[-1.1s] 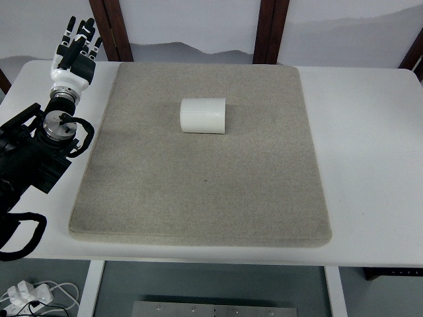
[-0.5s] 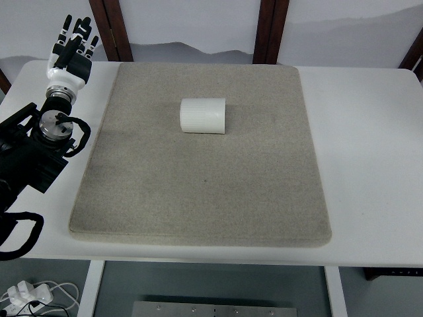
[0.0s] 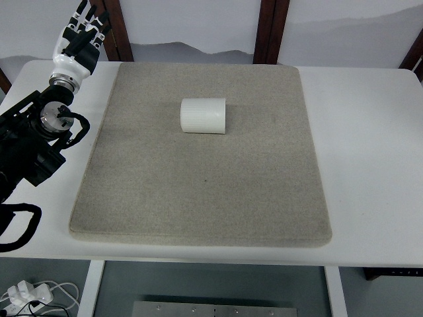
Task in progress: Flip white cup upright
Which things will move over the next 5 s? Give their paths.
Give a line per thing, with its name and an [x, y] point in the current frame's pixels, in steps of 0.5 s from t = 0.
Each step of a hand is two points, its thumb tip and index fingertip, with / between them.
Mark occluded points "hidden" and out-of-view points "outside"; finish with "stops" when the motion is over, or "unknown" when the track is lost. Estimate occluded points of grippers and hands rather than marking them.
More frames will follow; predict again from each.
white cup: [203, 116] [203, 116] [203, 116] [203, 116] [203, 116] [203, 116] [203, 116] [205, 109] [210, 94] [210, 74] [201, 71]
black and white robot hand: [106, 13]/[85, 1] [141, 47]/[136, 18] [176, 80]/[186, 35] [195, 108]/[214, 62] [201, 128]/[226, 88] [203, 129]/[226, 91] [205, 130]/[225, 97] [208, 123]/[226, 90] [213, 108]/[226, 72] [213, 85]/[210, 47] [201, 79]/[191, 42]

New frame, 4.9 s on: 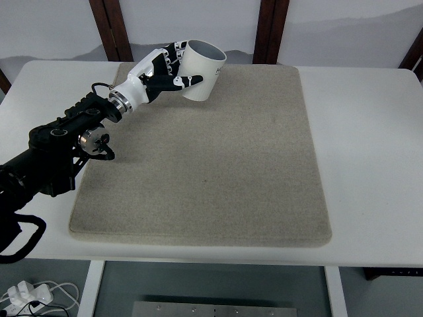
white cup: [201, 70] [200, 74] [199, 79] [200, 84] [200, 84] [199, 86] [199, 96] [198, 109] [185, 116] stops
black and white robot hand: [202, 79]/[191, 42] [201, 83]/[190, 46] [200, 88]/[190, 50] [201, 94]/[190, 56] [201, 94]/[191, 55] [200, 94]/[192, 52] [200, 96]/[192, 53] [199, 96]/[191, 52] [196, 92]/[188, 49] [171, 65]/[160, 28] [135, 29]/[119, 4]

